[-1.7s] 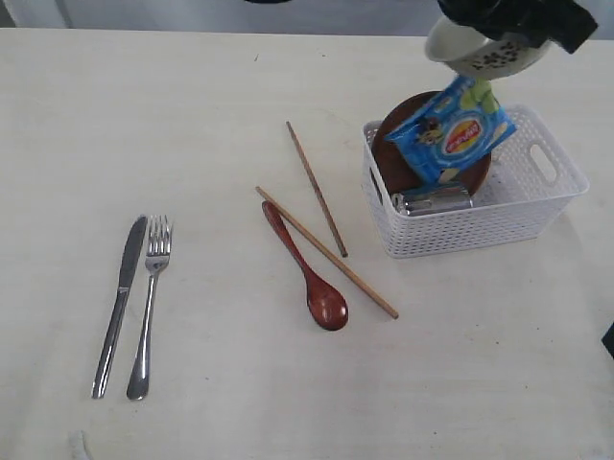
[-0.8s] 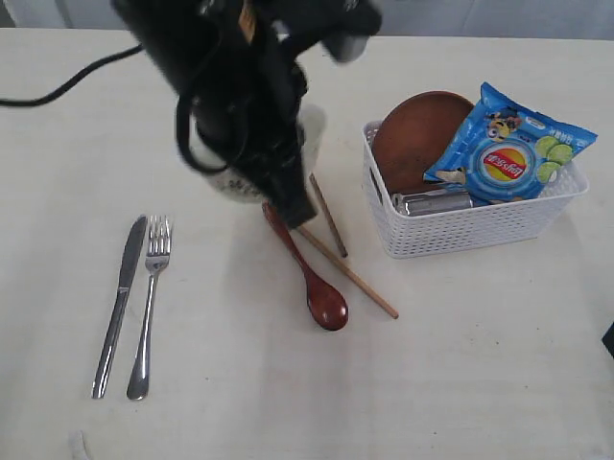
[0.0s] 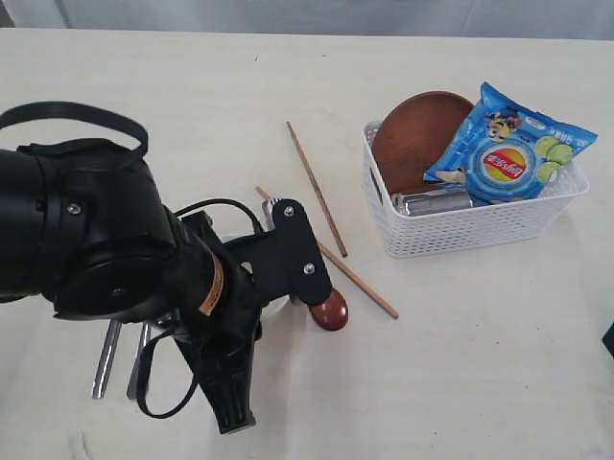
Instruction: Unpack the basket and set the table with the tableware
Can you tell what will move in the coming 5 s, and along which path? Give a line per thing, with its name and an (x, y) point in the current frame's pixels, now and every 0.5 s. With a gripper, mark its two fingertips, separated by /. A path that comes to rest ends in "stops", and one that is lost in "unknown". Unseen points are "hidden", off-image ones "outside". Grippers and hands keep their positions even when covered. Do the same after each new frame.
white ceramic bowl: (233, 278) (238, 292) (242, 307) (244, 312) stops
robot's left gripper: (252, 330)/(253, 334) (267, 323)/(267, 327) (263, 360)/(263, 365) (266, 321)/(274, 381) (267, 179)/(310, 203) (362, 192)/(346, 229) (329, 77)/(329, 78) outside outside stops

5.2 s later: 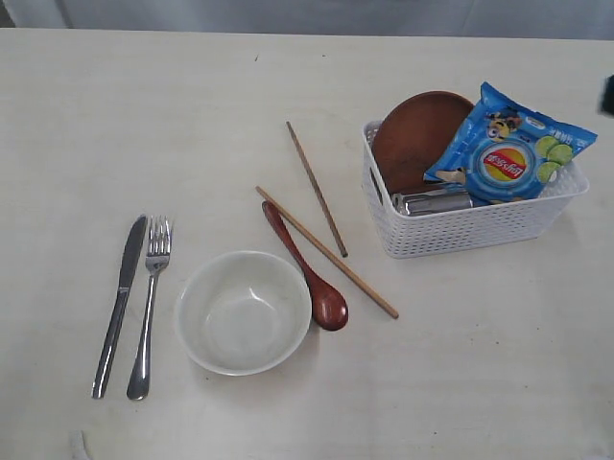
red-brown wooden spoon: (306, 268) (306, 268) (306, 268) (306, 268) (306, 268) (305, 252) (304, 231) (297, 196) (273, 195) (241, 256) (224, 285)
robot's right gripper: (610, 97)/(612, 97) (353, 262)/(386, 248) (274, 195)/(304, 186) (255, 217)/(282, 208) (257, 234)/(284, 223) (269, 228)/(282, 221) (269, 214)/(281, 208) (249, 146)/(263, 140) (199, 149)/(217, 141) (157, 202)/(174, 191) (158, 226)/(191, 203)

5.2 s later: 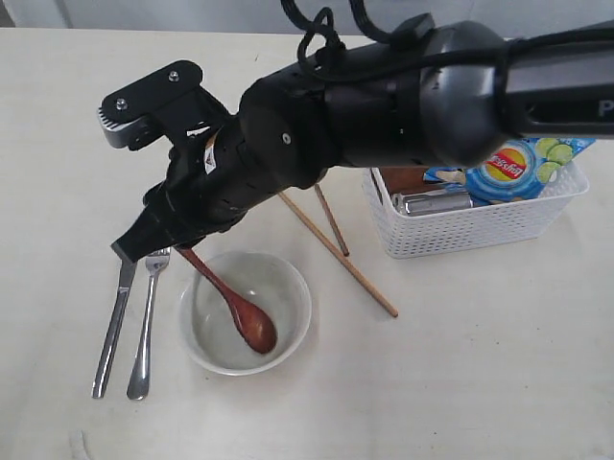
blue chip bag: (510, 149) (510, 149) (510, 151) (519, 154) (564, 156) stops
darker wooden chopstick: (318, 189) (318, 189) (318, 189) (318, 189) (318, 189) (318, 189) (318, 189) (318, 190) (302, 180) (274, 225) (253, 258)
white plastic basket: (474, 182) (474, 182) (474, 184) (481, 186) (524, 185) stops
brown wooden plate: (431, 147) (431, 147) (432, 147) (445, 149) (494, 149) stops
steel cup: (433, 201) (433, 201) (431, 203) (439, 205) (486, 202) stops
robot's right gripper: (159, 227)/(194, 202) (305, 189)/(336, 175) (298, 213)/(333, 191) (304, 208)/(339, 185) (350, 182)/(389, 164) (291, 190)/(329, 172) (295, 197)/(324, 186) (311, 194)/(315, 193) (295, 169)/(300, 168) (237, 275)/(243, 275) (222, 287)/(228, 287)

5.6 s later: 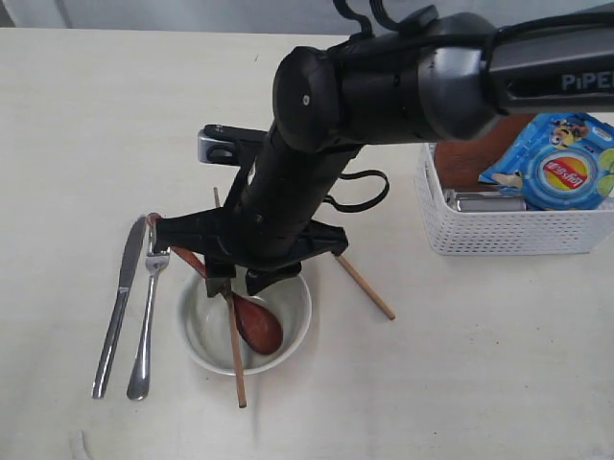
lighter wooden chopstick: (333, 248) (333, 248) (333, 248) (334, 247) (328, 234) (295, 249) (250, 288) (242, 287) stops
robot's right gripper: (207, 287)/(248, 286) (285, 195)/(323, 186) (331, 260)/(358, 244) (338, 260)/(345, 255) (341, 250)/(346, 248) (277, 251)/(284, 250) (236, 290)/(243, 290) (234, 292)/(242, 292) (219, 294)/(257, 293) (216, 285)/(259, 278) (228, 262)/(276, 244)

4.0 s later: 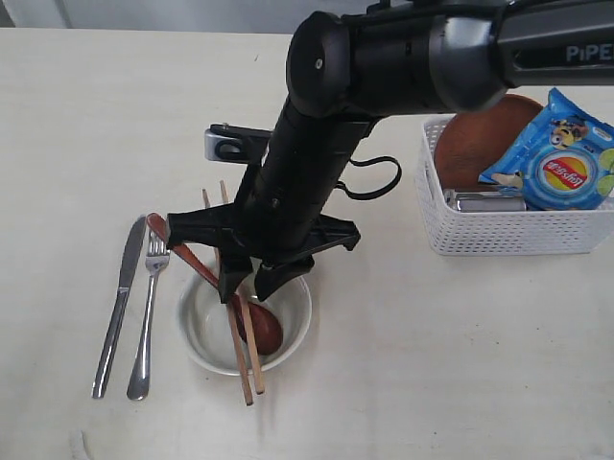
robot's right gripper: (219, 294)/(257, 293) (216, 285)/(259, 278) (228, 262)/(276, 244) (213, 327)/(265, 298) (208, 331)/(260, 304) (224, 343)/(274, 316) (234, 342)/(267, 323) (237, 341)/(263, 327) (239, 342)/(264, 328) (248, 342)/(264, 333) (240, 350)/(257, 345)

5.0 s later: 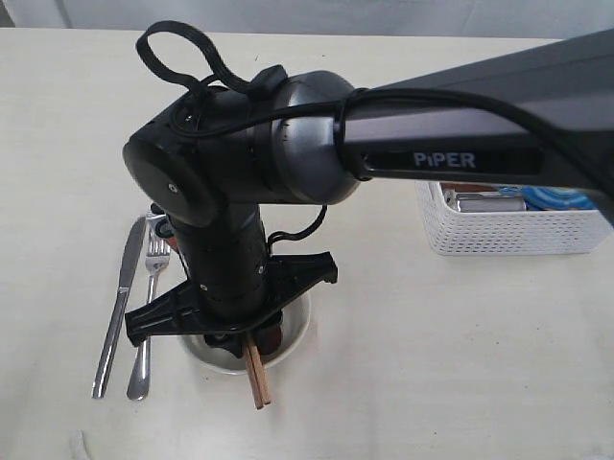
blue chip bag: (564, 156) (564, 156) (564, 156) (564, 156) (564, 156) (564, 156) (564, 156) (564, 156) (556, 159) (542, 164) (527, 169)
white plastic basket: (524, 185) (524, 185) (524, 185) (524, 185) (524, 185) (524, 185) (524, 185) (524, 185) (520, 185) (513, 185) (505, 186)
brown wooden plate: (494, 149) (494, 149) (494, 149) (494, 149) (494, 149) (494, 149) (494, 149) (494, 149) (497, 132) (502, 101) (507, 70)
steel cup: (486, 202) (486, 202) (486, 202) (486, 202) (486, 202) (486, 202) (486, 202) (486, 202) (478, 198) (463, 190) (448, 182)
robot's right gripper: (240, 350)/(257, 344) (234, 345)/(252, 341) (230, 343)/(248, 339) (212, 347)/(266, 335) (225, 221)/(285, 209) (480, 50)/(514, 44) (471, 109)/(506, 83) (474, 111)/(491, 76) (473, 125)/(485, 95) (484, 114)/(486, 107) (519, 48)/(522, 41)

